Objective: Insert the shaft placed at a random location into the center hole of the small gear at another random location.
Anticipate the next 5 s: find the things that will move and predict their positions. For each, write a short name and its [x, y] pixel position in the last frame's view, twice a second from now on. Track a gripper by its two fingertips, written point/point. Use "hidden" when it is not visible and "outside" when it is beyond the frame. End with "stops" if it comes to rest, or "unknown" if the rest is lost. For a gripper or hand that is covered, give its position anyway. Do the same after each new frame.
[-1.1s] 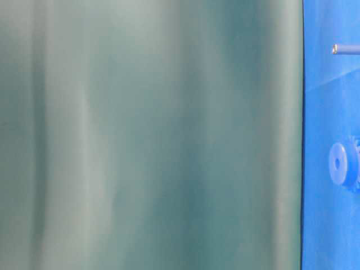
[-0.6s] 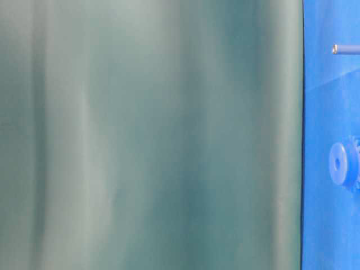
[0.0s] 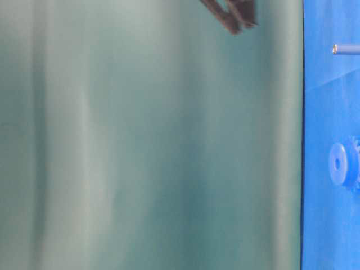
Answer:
light blue shaft with metal tip: [355, 49] [355, 49] [355, 49] [354, 49] [337, 50] [301, 53] [292, 115] [304, 143] [319, 157] [337, 165] [351, 165]
black robot gripper: [252, 26]/[237, 33] [327, 57]/[305, 57] [343, 56]/[326, 55] [339, 54]/[331, 55] [322, 55]/[315, 56] [285, 58]/[280, 59] [277, 121]/[274, 121] [289, 150]/[287, 149] [305, 165]/[303, 162] [323, 173]/[321, 170] [335, 172]/[334, 169]

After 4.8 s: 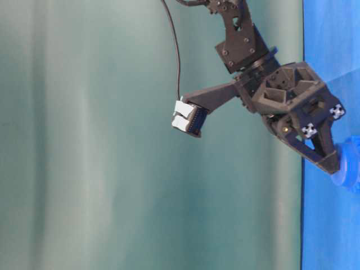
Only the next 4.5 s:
black robot gripper: [335, 172]/[334, 169] [336, 172]/[334, 169] [333, 176]/[321, 170] [304, 177]/[293, 171] [258, 155]/[254, 153] [245, 100]/[237, 101] [235, 61]/[224, 64] [228, 49]/[218, 54] [226, 46]/[216, 52] [226, 46]/[216, 52]

